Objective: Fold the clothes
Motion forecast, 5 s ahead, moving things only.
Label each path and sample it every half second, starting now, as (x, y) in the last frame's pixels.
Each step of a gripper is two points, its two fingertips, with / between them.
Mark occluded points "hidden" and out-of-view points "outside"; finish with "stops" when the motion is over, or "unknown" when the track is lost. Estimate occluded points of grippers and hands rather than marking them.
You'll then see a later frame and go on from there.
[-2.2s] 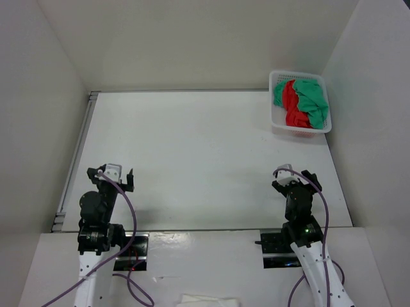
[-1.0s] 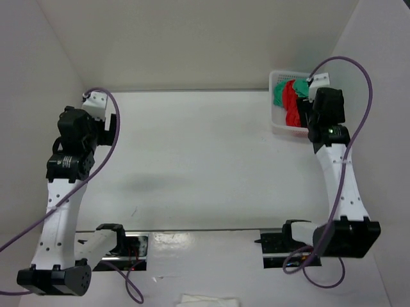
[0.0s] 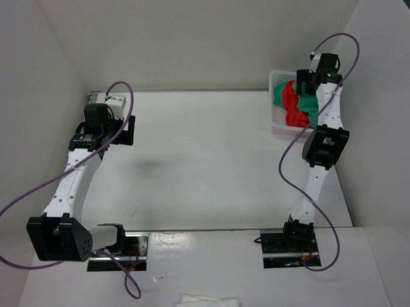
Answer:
green t-shirt: (306, 100) (306, 100) (310, 73) (247, 98) (186, 123) (175, 170) stops
robot's left gripper: (110, 132)/(132, 135) (111, 135)/(133, 138) (108, 136)/(131, 140) (108, 138)/(131, 142) (108, 139)/(131, 143) (110, 140)/(132, 145) stops
robot's right gripper: (299, 93)/(318, 92) (305, 96)/(305, 96) (326, 38)/(326, 38) (226, 57)/(226, 57) (184, 79)/(188, 71) (230, 78)/(250, 68) (254, 132)/(270, 127) (262, 124)/(265, 123) (271, 124)/(274, 123) (284, 127)/(287, 125) (284, 127)/(287, 125)

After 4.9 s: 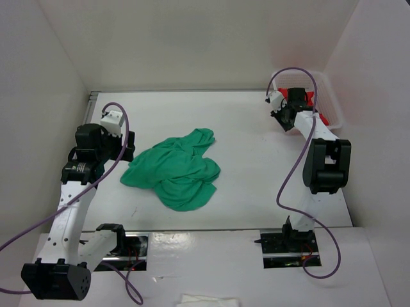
green t-shirt: (175, 170) (175, 170) (175, 170) (175, 170) (175, 170) (175, 170) (175, 170) (184, 156) (206, 133) (215, 124) (204, 125)
robot's left gripper: (112, 142)/(134, 147) (112, 142)/(134, 147) (120, 140)/(141, 148) (126, 142)/(146, 149) (113, 142)/(135, 148) (114, 143)/(136, 149) (116, 144)/(137, 149) (117, 144)/(138, 150) (128, 147)/(148, 154) (129, 142)/(149, 151) (128, 141)/(148, 150)
robot's right gripper: (284, 127)/(287, 125) (283, 125)/(286, 123) (282, 117)/(299, 108) (225, 135)/(236, 123) (216, 129)/(226, 118) (207, 136)/(215, 127) (200, 140)/(207, 133) (204, 122)/(205, 122) (213, 37)/(214, 36) (189, 66)/(190, 65) (188, 37)/(189, 36)

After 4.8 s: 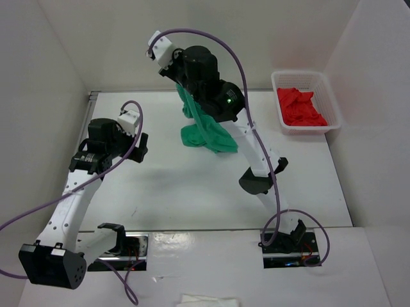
green t-shirt: (205, 124) (202, 126) (199, 127) (197, 128) (197, 128) (197, 128) (197, 128) (197, 128) (197, 127) (194, 110) (192, 111)
robot's left gripper: (127, 141)/(147, 149) (128, 141)/(148, 150) (155, 138)/(169, 144) (169, 130)/(178, 133) (176, 134)/(184, 134) (182, 136)/(190, 134) (183, 134)/(189, 131) (185, 129)/(189, 127) (189, 125)/(189, 125) (166, 93)/(166, 93) (154, 90)/(154, 90)
robot's right gripper: (174, 58)/(175, 57) (216, 27)/(217, 27) (211, 30)/(212, 30) (183, 46)/(183, 45) (183, 44)/(184, 43) (183, 43)/(184, 43) (183, 44)/(183, 43) (182, 46)/(182, 45) (183, 45)/(184, 45) (220, 43)/(220, 43) (231, 69)/(249, 59)

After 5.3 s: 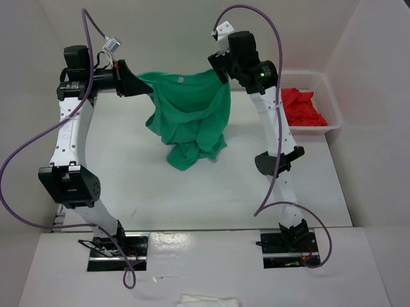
green t-shirt: (191, 114) (186, 134) (186, 136) stops
robot's left gripper: (153, 90)/(153, 90) (159, 97)/(159, 97) (164, 112)/(164, 113) (161, 109)/(161, 110) (161, 109)/(161, 109) (161, 110)/(161, 111) (160, 115)/(160, 116) stops
robot's right gripper: (224, 72)/(244, 58) (228, 68)/(249, 50) (173, 110)/(181, 88) (167, 117)/(171, 101) (162, 123)/(164, 113) (161, 126)/(163, 116) (180, 116)/(180, 105) (175, 127)/(171, 118) (173, 129)/(168, 122) (169, 132)/(165, 126) (171, 132)/(166, 125)

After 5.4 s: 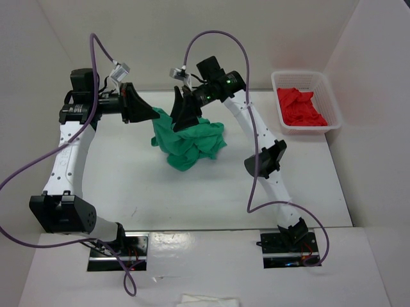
green t-shirt: (186, 139) (186, 138) (186, 138) (186, 138) (187, 139) (187, 139) (195, 130) (200, 126) (202, 126) (205, 131) (218, 133)
robot's left gripper: (160, 114)/(160, 115) (160, 109)/(160, 109) (159, 104)/(160, 104) (161, 107)/(161, 108) (163, 110)/(163, 111) (163, 110)/(164, 111) (171, 126)/(177, 137) (174, 138)/(183, 149) (175, 143)/(185, 152) (177, 149)/(187, 156) (184, 159)/(190, 163)
robot's right gripper: (172, 131)/(167, 124) (173, 130)/(167, 124) (172, 129)/(167, 124) (169, 129)/(167, 127) (168, 131)/(165, 126) (166, 127)/(166, 127) (190, 90)/(190, 90) (195, 78)/(195, 78) (200, 77)/(200, 77) (223, 70)/(223, 70) (239, 69)/(239, 69)

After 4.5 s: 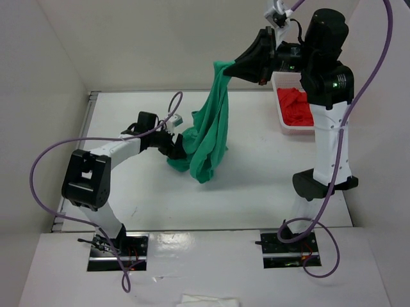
green t-shirt: (205, 130) (218, 133) (223, 136) (209, 119) (192, 102) (203, 123) (199, 152) (199, 160) stops
robot's left gripper: (177, 149)/(187, 156) (184, 159)/(190, 163) (187, 155)/(187, 155) (156, 83)/(156, 83) (106, 54)/(106, 54) (126, 109)/(126, 109) (134, 149)/(134, 149) (117, 155)/(129, 167) (104, 151)/(122, 160) (106, 152)/(123, 161) (108, 155)/(124, 164)
robot's right gripper: (223, 70)/(223, 70) (239, 69)/(239, 69) (251, 70)/(251, 70) (274, 60)/(274, 60) (297, 45)/(297, 45) (290, 78)/(290, 78) (263, 128)/(263, 128) (277, 166)/(292, 152) (239, 176)/(247, 160) (227, 185)/(232, 171) (221, 187)/(225, 174)

